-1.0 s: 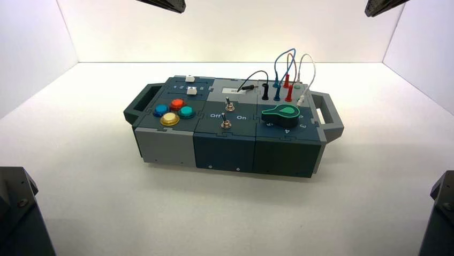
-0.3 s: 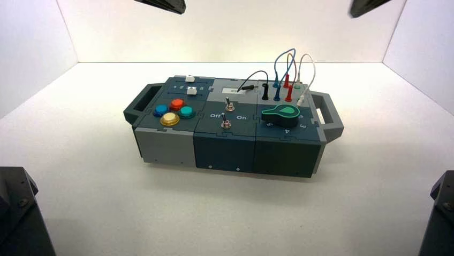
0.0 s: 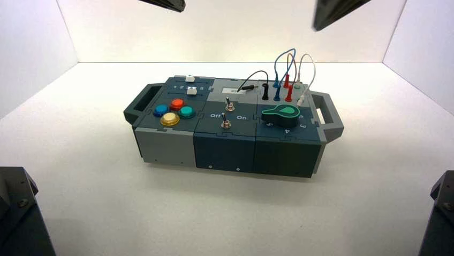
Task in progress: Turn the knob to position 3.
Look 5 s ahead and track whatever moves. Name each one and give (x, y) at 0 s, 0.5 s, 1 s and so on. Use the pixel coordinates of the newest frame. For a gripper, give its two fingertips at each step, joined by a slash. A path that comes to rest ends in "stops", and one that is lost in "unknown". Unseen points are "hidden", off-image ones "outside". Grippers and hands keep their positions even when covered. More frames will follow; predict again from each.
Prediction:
left gripper: (180, 11)/(183, 9) (180, 6)/(183, 5) (180, 4)/(183, 2) (178, 1)/(181, 0) (178, 0)/(180, 0) outside outside outside outside outside outside
right gripper: (314, 28)/(317, 30) (280, 69)/(284, 71) (272, 96)/(275, 97) (264, 103)/(267, 103) (265, 109)/(267, 110) (277, 115)/(280, 116) (258, 117)/(261, 117) (258, 122)/(261, 123) (265, 125)/(268, 126) (277, 127)/(280, 128) (285, 128)/(288, 129)

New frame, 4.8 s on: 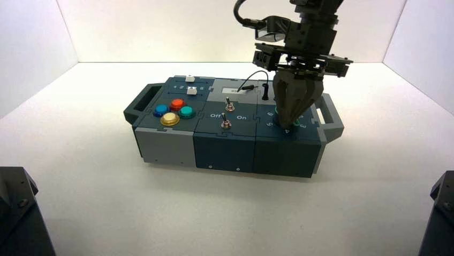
right gripper: (284, 128)/(287, 129) (286, 127)/(289, 128) (290, 127)/(293, 128) (294, 126)/(297, 127) (297, 122)/(300, 122) (299, 116)/(302, 116) (300, 111)/(304, 111) (301, 111)/(305, 111) (302, 111)/(305, 111) (304, 97)/(308, 97) (307, 83)/(311, 83)

